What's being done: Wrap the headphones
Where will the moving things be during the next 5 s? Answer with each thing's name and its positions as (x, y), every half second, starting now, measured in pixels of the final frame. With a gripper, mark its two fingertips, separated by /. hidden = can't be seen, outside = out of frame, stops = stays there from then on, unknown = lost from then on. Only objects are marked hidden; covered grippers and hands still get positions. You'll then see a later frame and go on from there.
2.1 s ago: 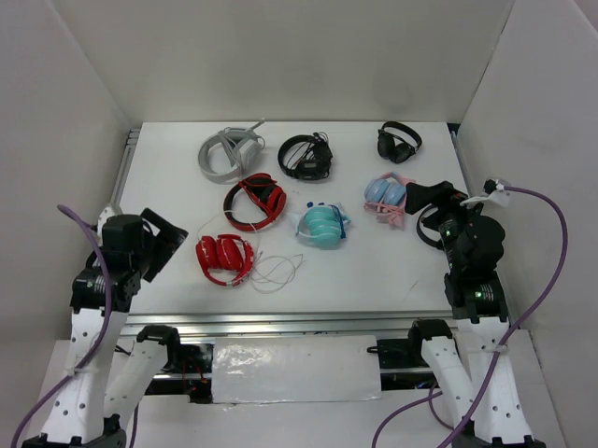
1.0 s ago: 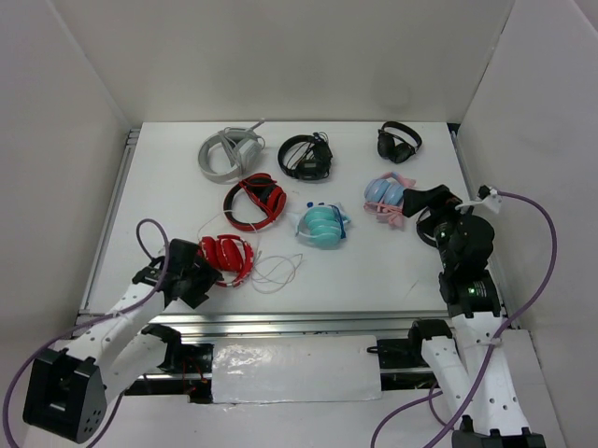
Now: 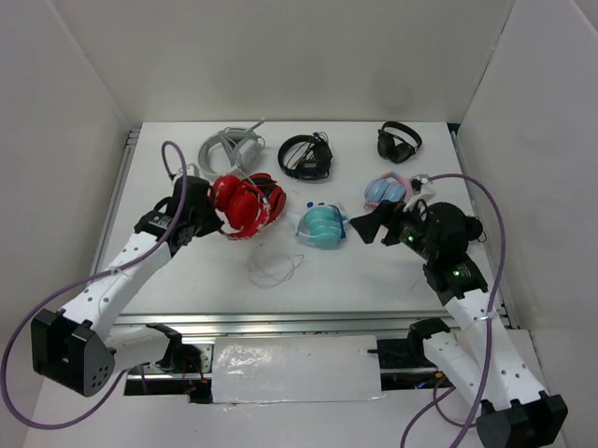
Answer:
red headphones with white cable: (239, 206) (278, 217) (287, 227) (288, 226) (294, 223) (288, 219) (283, 219) (275, 225) (263, 214) (247, 194) (228, 153)
robot's left gripper: (217, 221)/(219, 221) (250, 217)/(252, 217) (262, 221)/(263, 222) (258, 212)/(276, 219) (235, 213)/(268, 216) (236, 240)/(263, 234) (235, 237)/(256, 228) (241, 238)/(256, 231) (244, 236)/(247, 234) (219, 201)/(222, 199) (196, 157)/(199, 155)
robot's right gripper: (351, 220)/(376, 216) (303, 223)/(323, 213) (298, 214)/(304, 212) (301, 213)/(306, 212) (314, 206)/(319, 205) (309, 210)/(314, 210) (306, 208)/(312, 208) (296, 214)/(302, 214) (288, 222)/(295, 221) (280, 240)/(302, 229) (300, 235)/(325, 226)

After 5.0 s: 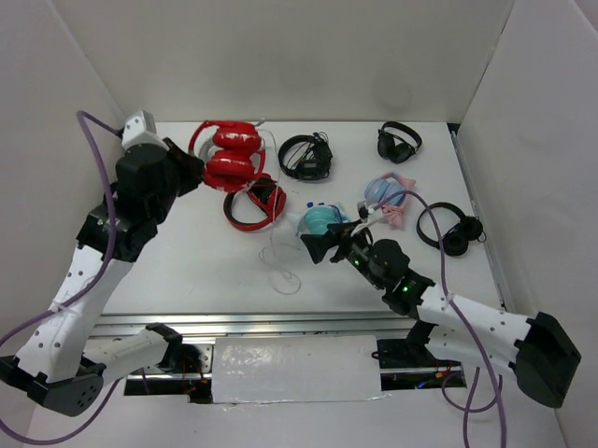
red headphones with white cable: (229, 156) (210, 104) (188, 114) (189, 121) (188, 123) (195, 136) (228, 167) (267, 198) (295, 258) (302, 283) (288, 267)
robot's left gripper: (198, 162)/(201, 160) (175, 111)/(178, 108) (151, 120)/(155, 118) (154, 128)/(157, 126) (155, 133)/(158, 131) (151, 140)/(154, 137) (190, 165)/(193, 164) (238, 182)/(242, 183) (280, 233)/(282, 235) (292, 252)/(294, 256) (275, 247)/(277, 251)
robot's right gripper: (302, 235)/(327, 225) (256, 229)/(278, 216) (256, 256)/(276, 236) (271, 272)/(288, 245) (275, 229)/(300, 214) (273, 258)/(273, 258) (285, 247)/(285, 247) (299, 204)/(299, 204) (310, 160)/(310, 160) (340, 143)/(340, 143) (332, 184)/(332, 184)

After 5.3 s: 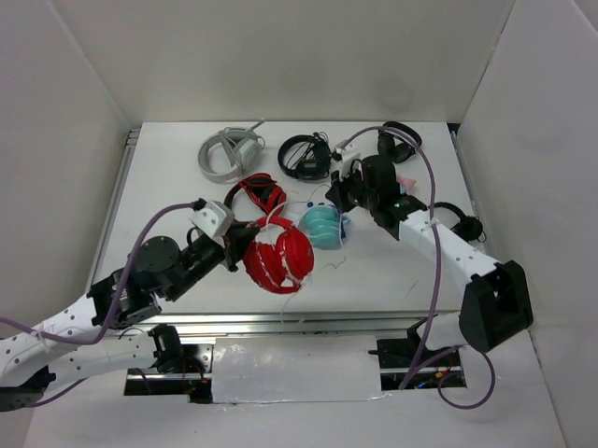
red headphones with white cable: (278, 256) (269, 227) (269, 222) (270, 216) (258, 203) (262, 210) (294, 261) (304, 272) (285, 227) (268, 188) (267, 185)
robot's left gripper: (256, 224)/(259, 226) (240, 197)/(244, 198) (241, 194)/(245, 195) (233, 200)/(237, 200) (222, 199)/(225, 198) (232, 203)/(235, 203) (282, 240)/(285, 242) (286, 250)/(289, 252) (257, 205)/(260, 206) (225, 176)/(229, 176) (225, 177)/(229, 176)
robot's right gripper: (326, 195)/(326, 195) (321, 184)/(321, 184) (326, 177)/(326, 177) (342, 170)/(342, 170) (354, 181)/(354, 181) (352, 180)/(352, 180) (341, 120)/(341, 120) (350, 149)/(350, 149) (332, 215)/(332, 215) (294, 262)/(294, 262) (304, 236)/(304, 236)

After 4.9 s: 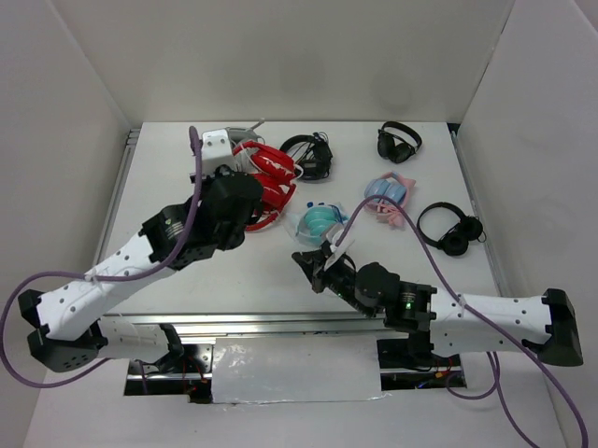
red headphones with white cable: (263, 178) (280, 214) (299, 258) (309, 284) (310, 277) (308, 250) (302, 233) (294, 219) (278, 202) (259, 184) (252, 171)
robot's left gripper: (222, 174)/(226, 173) (259, 211)/(263, 212) (275, 239)/(278, 241) (296, 261)/(298, 263) (295, 247)/(297, 250) (287, 220)/(290, 222) (279, 206)/(281, 208) (269, 194)/(271, 196) (259, 186)/(261, 187) (230, 162)/(233, 162) (222, 156)/(225, 155)
robot's right gripper: (294, 253)/(294, 253) (318, 211)/(318, 211) (325, 195)/(331, 193) (318, 194)/(321, 192) (327, 203)/(356, 190) (334, 233)/(359, 224) (317, 272)/(334, 254) (292, 252)/(309, 234) (293, 226)/(293, 226) (330, 240)/(330, 240) (316, 264)/(316, 264)

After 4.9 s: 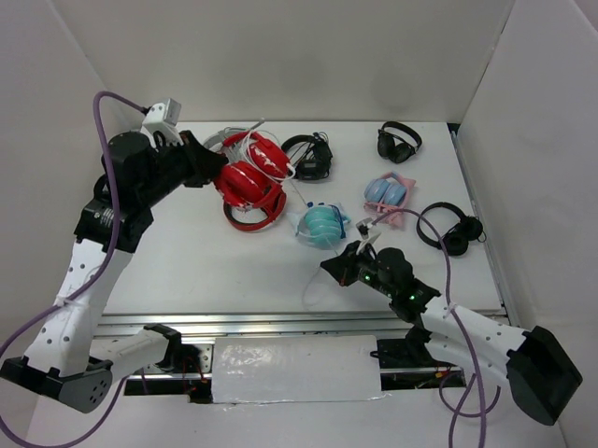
red headphones with white cable: (251, 172) (259, 180) (294, 245) (309, 289) (305, 285) (307, 242) (291, 212) (279, 207) (280, 210) (275, 203) (244, 174)
robot's left gripper: (223, 157)/(225, 157) (224, 173)/(227, 172) (270, 223)/(273, 224) (294, 259)/(296, 261) (294, 257)/(296, 260) (287, 208)/(290, 210) (268, 173)/(271, 175) (242, 170)/(246, 172) (252, 184)/(255, 186) (241, 176)/(245, 177) (203, 169)/(207, 168)
robot's right gripper: (322, 262)/(322, 262) (309, 261)/(309, 261) (320, 236)/(320, 236) (340, 202)/(340, 202) (314, 218)/(315, 217) (291, 236)/(299, 225) (264, 249)/(269, 237) (277, 253)/(277, 253) (362, 190)/(362, 190) (320, 229)/(320, 229) (324, 241)/(324, 241)

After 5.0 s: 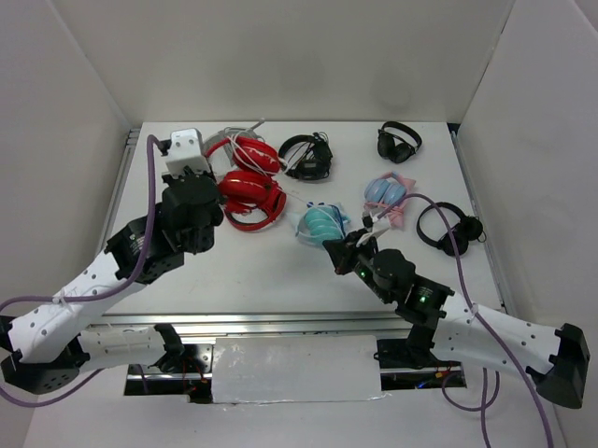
red headphones with white cable: (244, 174) (239, 182) (269, 211) (297, 259) (301, 266) (300, 258) (295, 244) (285, 242) (292, 260) (292, 278) (292, 275)
robot's left gripper: (203, 169)/(207, 168) (201, 177)/(204, 176) (239, 200)/(242, 201) (280, 240)/(282, 242) (280, 240)/(282, 242) (276, 235)/(278, 237) (269, 217)/(272, 218) (252, 221)/(255, 222) (266, 238)/(268, 240) (269, 254)/(271, 256) (268, 251)/(271, 253)
robot's right gripper: (324, 241)/(324, 241) (328, 244)/(328, 244) (320, 229)/(320, 229) (318, 202)/(318, 202) (312, 209)/(312, 209) (307, 242)/(314, 235) (308, 255)/(320, 242) (324, 249)/(346, 235) (332, 216)/(360, 197) (311, 201)/(337, 186) (287, 229)/(314, 213)

